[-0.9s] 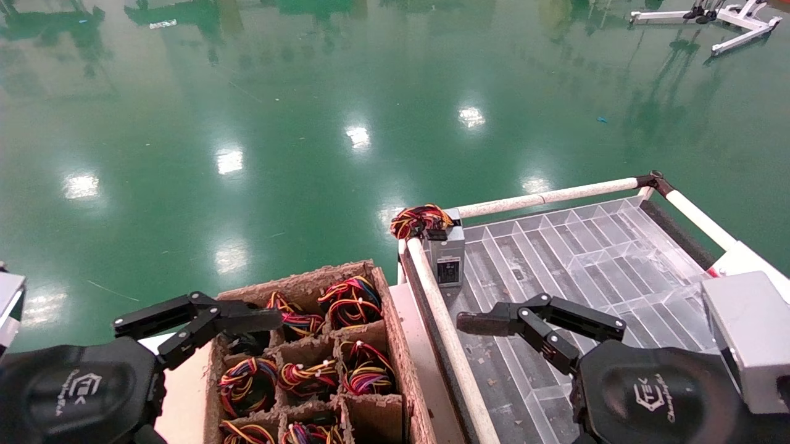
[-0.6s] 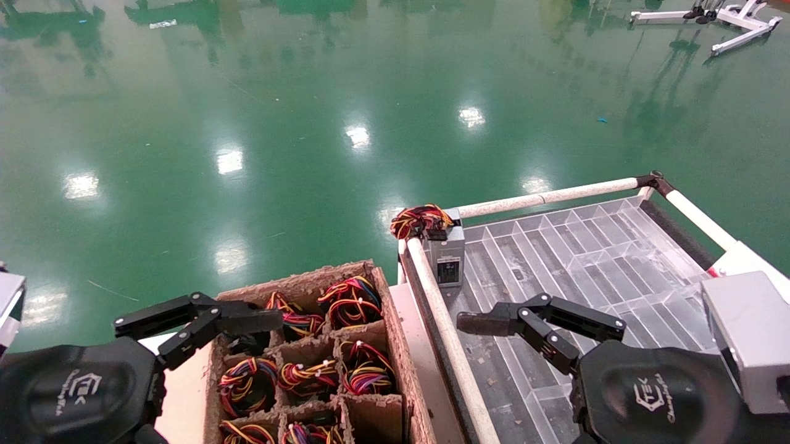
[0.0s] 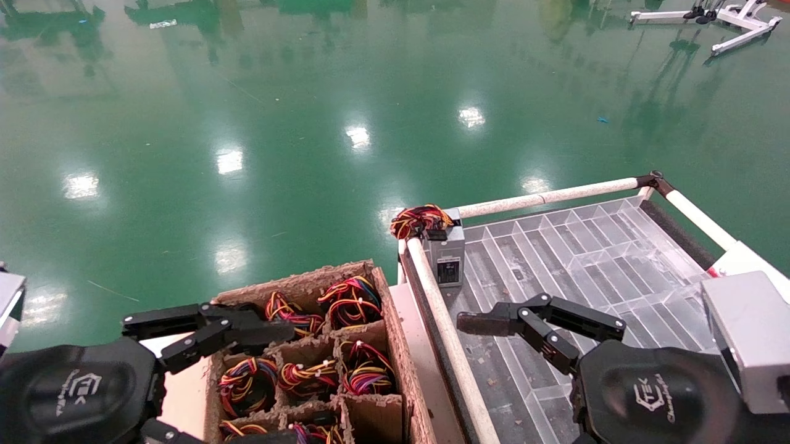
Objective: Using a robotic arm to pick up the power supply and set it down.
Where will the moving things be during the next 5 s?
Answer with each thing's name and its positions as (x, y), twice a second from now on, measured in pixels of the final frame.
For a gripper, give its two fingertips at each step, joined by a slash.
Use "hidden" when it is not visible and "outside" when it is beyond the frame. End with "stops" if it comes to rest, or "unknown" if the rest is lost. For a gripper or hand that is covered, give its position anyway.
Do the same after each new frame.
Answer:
grey power supply with coloured cables: (354, 322) (354, 322) (354, 322) (354, 322) (354, 322) (354, 322) (354, 322) (355, 298) (361, 264) (421, 223) (549, 195)
robot's left gripper: (287, 441)/(288, 325) (300, 407)/(300, 347) (304, 383)/(304, 367) (305, 378)/(305, 371) (305, 378)/(305, 371) (304, 387)/(304, 363) (298, 416)/(297, 341) outside/(286, 323) outside/(281, 317) stops
robot's right gripper: outside/(466, 353) outside/(462, 345) (423, 381)/(439, 316) (381, 344)/(398, 291) (354, 320)/(368, 278) (352, 311)/(359, 287) (354, 302)/(356, 295) (353, 273)/(354, 270) (365, 211)/(367, 207) (420, 140)/(422, 136) (525, 126)/(528, 123)

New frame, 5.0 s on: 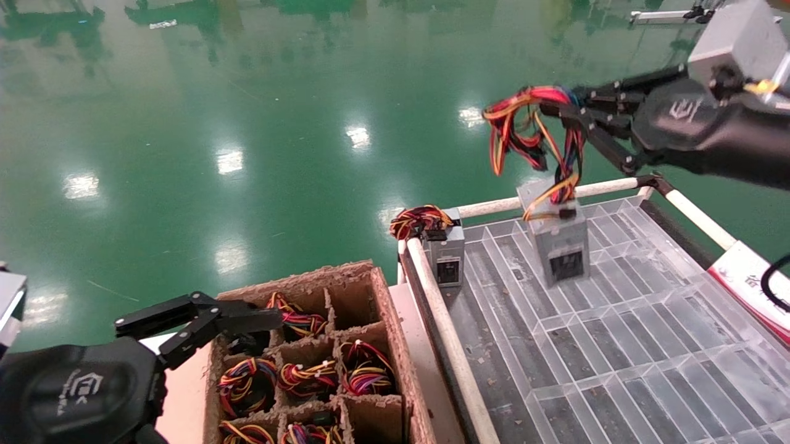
grey power supply with coloured cables: (549, 195) (504, 242) (452, 252) (448, 261) (453, 269) (458, 276) (459, 288) (458, 295) stops
robot's right gripper: (525, 126)/(528, 123) (508, 172)/(510, 169) (456, 196)/(457, 193) (444, 207)/(445, 205) (463, 219)/(464, 216) (470, 221)/(472, 218) (468, 225)/(475, 213) (468, 230)/(485, 201) (470, 249)/(493, 204) (468, 298)/(487, 236) (466, 395)/(473, 303)

